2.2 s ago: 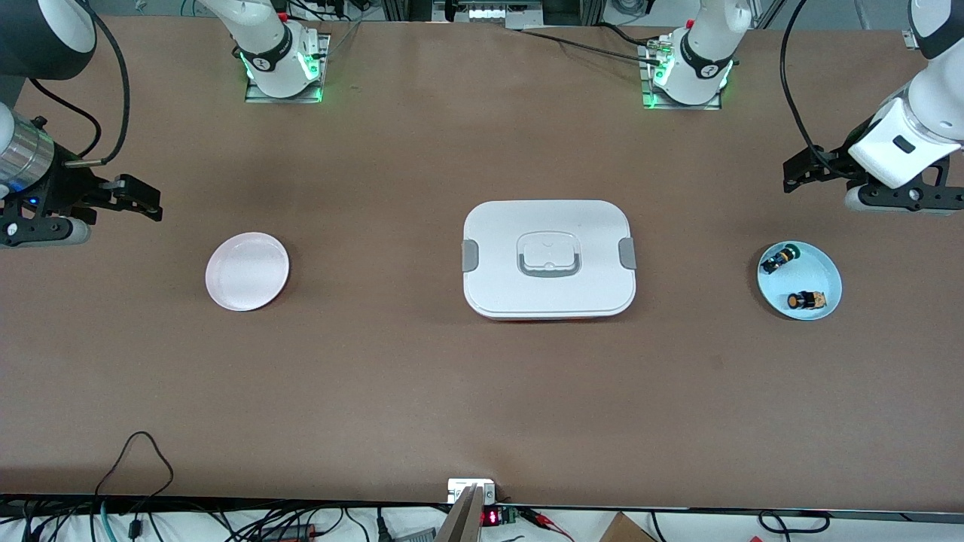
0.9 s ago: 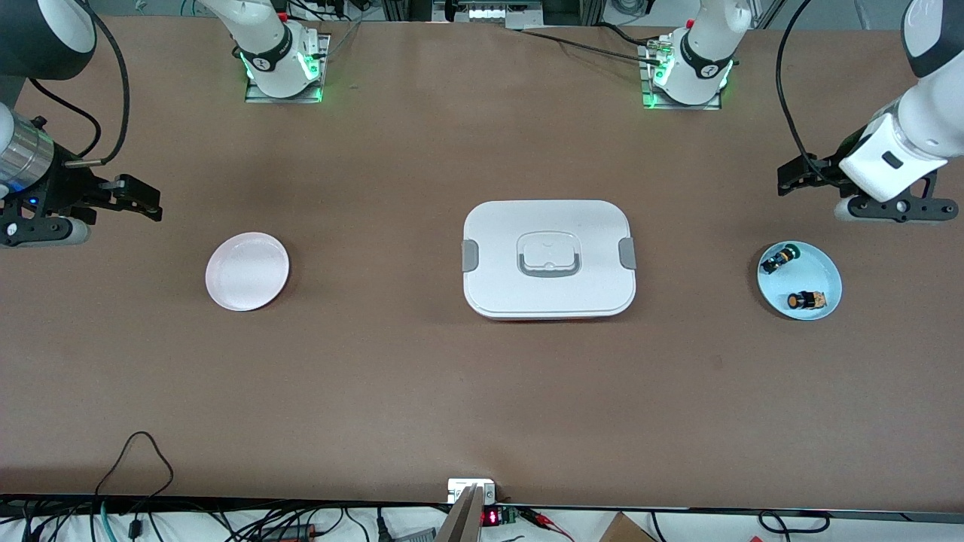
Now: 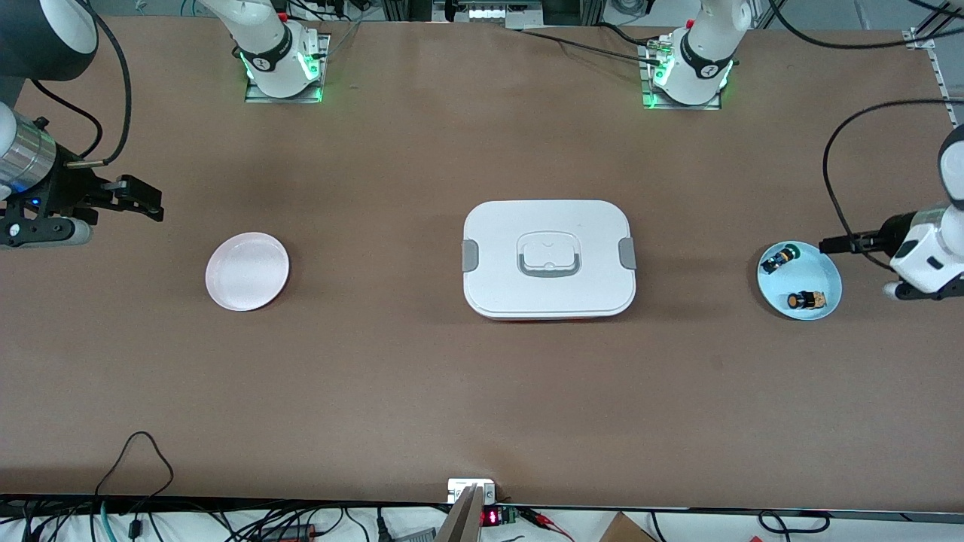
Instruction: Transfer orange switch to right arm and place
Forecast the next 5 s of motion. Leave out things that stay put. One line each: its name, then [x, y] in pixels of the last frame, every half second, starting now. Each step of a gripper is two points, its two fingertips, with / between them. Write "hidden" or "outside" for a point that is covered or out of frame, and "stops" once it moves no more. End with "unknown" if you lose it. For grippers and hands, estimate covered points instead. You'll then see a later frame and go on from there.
orange and black switch: [806, 300] [806, 300] [806, 300] [806, 300] [806, 300] [801, 295] [794, 288] [787, 281] [724, 268] [640, 254] [555, 239]
robot's left gripper: [822, 249]/[868, 245] [806, 289]/[850, 288] [794, 300]/[834, 299] [792, 299]/[831, 299] [786, 298]/[821, 298] [786, 299]/[815, 299] [809, 284]/[839, 288] [787, 275]/[815, 286] [738, 258]/[744, 287] [669, 242]/[658, 280] [560, 220]/[546, 260]
robot's right gripper: [98, 219]/[159, 216] [98, 219]/[159, 216] [98, 219]/[159, 216] [98, 219]/[159, 216] [99, 219]/[159, 217] [100, 220]/[160, 217] [102, 221]/[162, 218] [115, 217]/[173, 212] [152, 217]/[197, 208] [204, 229]/[221, 219] [269, 225]/[263, 222]

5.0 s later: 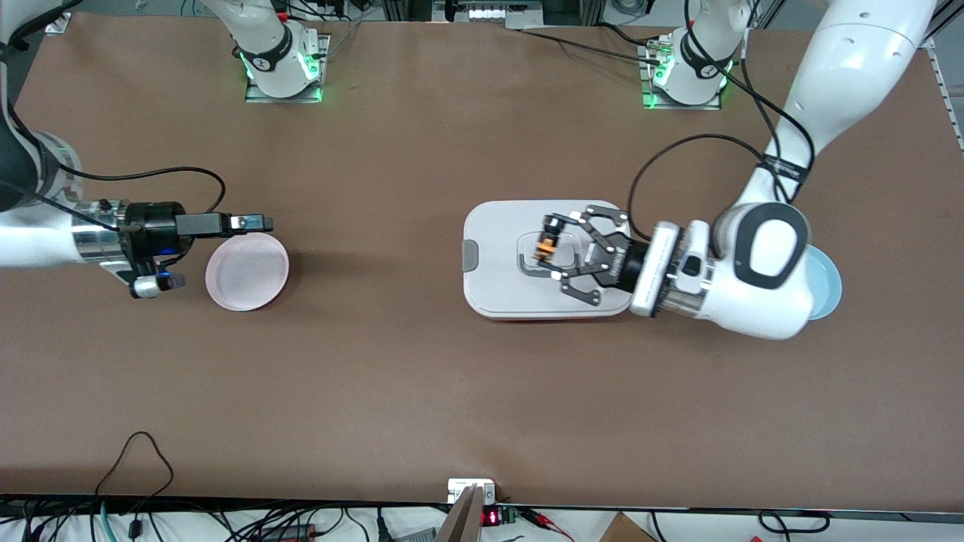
orange and black switch: [548, 238] [473, 213] [444, 203] [440, 202] [440, 202] [440, 202] [440, 202] [442, 202] [443, 202] [441, 202] [432, 202]
robot's left gripper: [551, 218]/[538, 259] [473, 193]/[464, 235] [440, 183]/[435, 225] [439, 182]/[434, 224] [440, 183]/[435, 225] [441, 183]/[435, 225] [441, 183]/[435, 225] [442, 184]/[437, 227] [443, 184]/[438, 228] [455, 177]/[447, 234] [545, 176]/[530, 233]
robot's right gripper: [273, 224]/[266, 222] [322, 222]/[314, 222] [351, 219]/[339, 223] [386, 214]/[375, 219] [420, 209]/[411, 215] [441, 206]/[434, 213] [448, 205]/[442, 211] [455, 204]/[452, 206] [458, 205]/[456, 204] [458, 204]/[455, 202] [448, 207]/[444, 204]

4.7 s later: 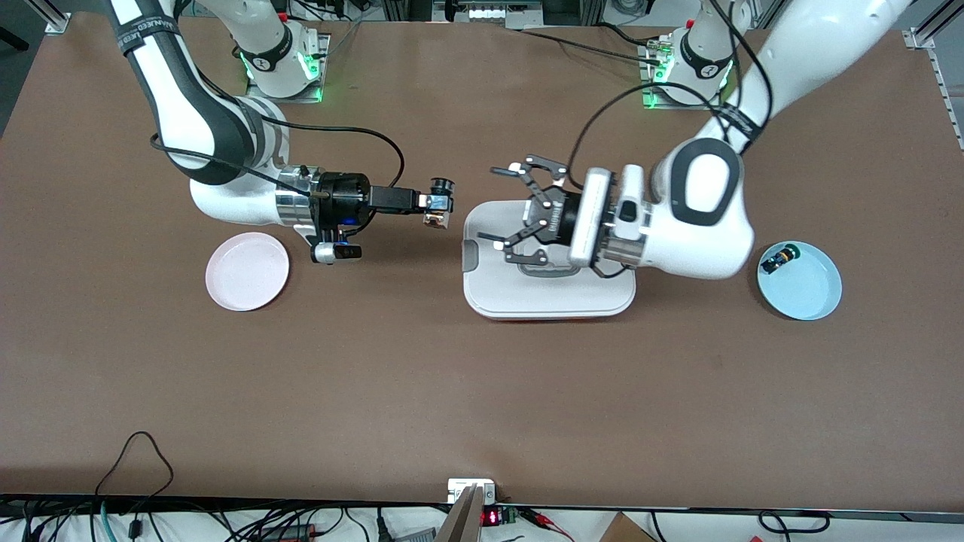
orange and black switch: [438, 203] [426, 200] [410, 202] [380, 203] [350, 204] [320, 206] [288, 226] [257, 247] [252, 254] [249, 264] [247, 269]
robot's left gripper: [487, 173]/[476, 232] [572, 177]/[559, 232] [613, 199]/[615, 247] [664, 218]/[691, 252] [721, 232]/[769, 257] [794, 248]/[855, 248] [810, 214]/[873, 214] [806, 213]/[868, 212] stops
robot's right gripper: [455, 206]/[452, 203] [444, 204]/[439, 200] [427, 205]/[422, 201] [404, 207]/[409, 201] [360, 213]/[374, 205] [316, 223]/[331, 209] [275, 244]/[287, 225] [251, 270]/[258, 251] [246, 271]/[252, 253] [244, 278]/[249, 260] [244, 282]/[249, 265]

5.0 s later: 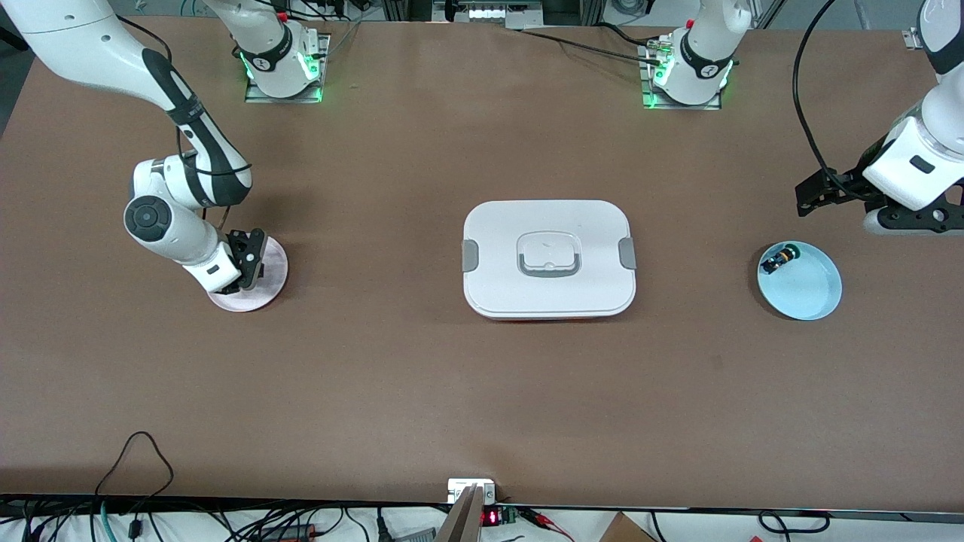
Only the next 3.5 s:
robot's right gripper: [244, 283]/[249, 265] [223, 289]/[244, 254] [212, 281]/[243, 248] [217, 234]/[261, 218] [168, 225]/[219, 212] [116, 217]/[170, 218] [93, 210]/[152, 212] [88, 186]/[148, 187]

